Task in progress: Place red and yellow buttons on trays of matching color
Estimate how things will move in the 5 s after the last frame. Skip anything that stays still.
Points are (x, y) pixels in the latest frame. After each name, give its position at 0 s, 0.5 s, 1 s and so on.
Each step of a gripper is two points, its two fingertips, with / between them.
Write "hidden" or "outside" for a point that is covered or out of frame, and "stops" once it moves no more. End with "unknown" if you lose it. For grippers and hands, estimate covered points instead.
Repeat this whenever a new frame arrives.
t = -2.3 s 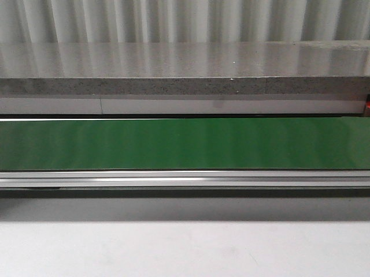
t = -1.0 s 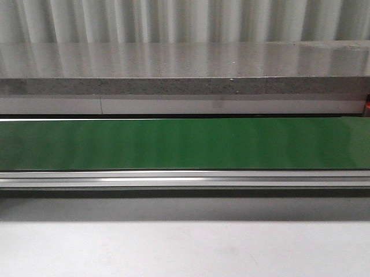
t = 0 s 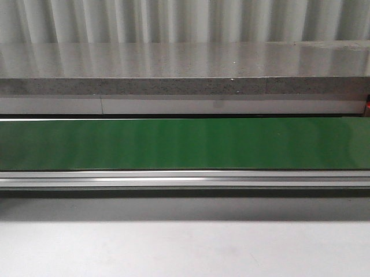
red mushroom push button: hidden hidden hidden hidden hidden (57, 119) (81, 118) (103, 118) (125, 118) (147, 118) (170, 118)

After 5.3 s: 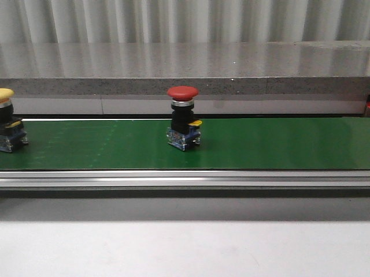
red mushroom push button: (184, 118) (207, 118) (229, 118) (252, 117) (272, 115) (283, 114) hidden hidden hidden hidden hidden
yellow mushroom push button: (6, 120) (26, 120) (48, 120) (70, 119) (93, 119) (116, 119) (139, 119) (162, 119) (184, 119) (207, 118) (230, 118)
robot's right gripper: outside outside outside (280, 67)/(313, 71) (259, 106)/(289, 106) (282, 78)/(299, 81) outside outside outside outside outside

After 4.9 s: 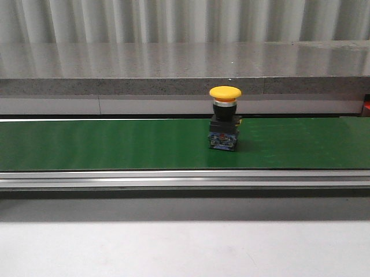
yellow mushroom push button: (225, 118) (250, 118) (275, 118) (298, 118) hidden hidden hidden hidden hidden hidden hidden
robot's right gripper: outside outside (350, 84)/outside (290, 107)/(321, 103) (300, 107)/(320, 107) outside stops

